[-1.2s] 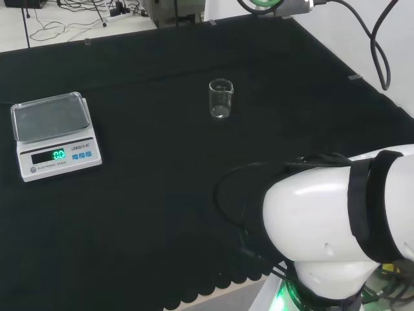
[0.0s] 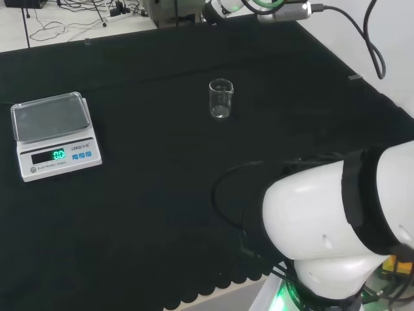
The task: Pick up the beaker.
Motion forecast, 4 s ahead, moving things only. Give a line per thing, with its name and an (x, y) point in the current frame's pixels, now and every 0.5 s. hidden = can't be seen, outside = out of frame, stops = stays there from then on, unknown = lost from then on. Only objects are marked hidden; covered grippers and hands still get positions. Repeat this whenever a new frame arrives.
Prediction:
robot's hand: outside (224, 6) (222, 29) (215, 36) (215, 67) (208, 75) (212, 83) (220, 93) (224, 104)

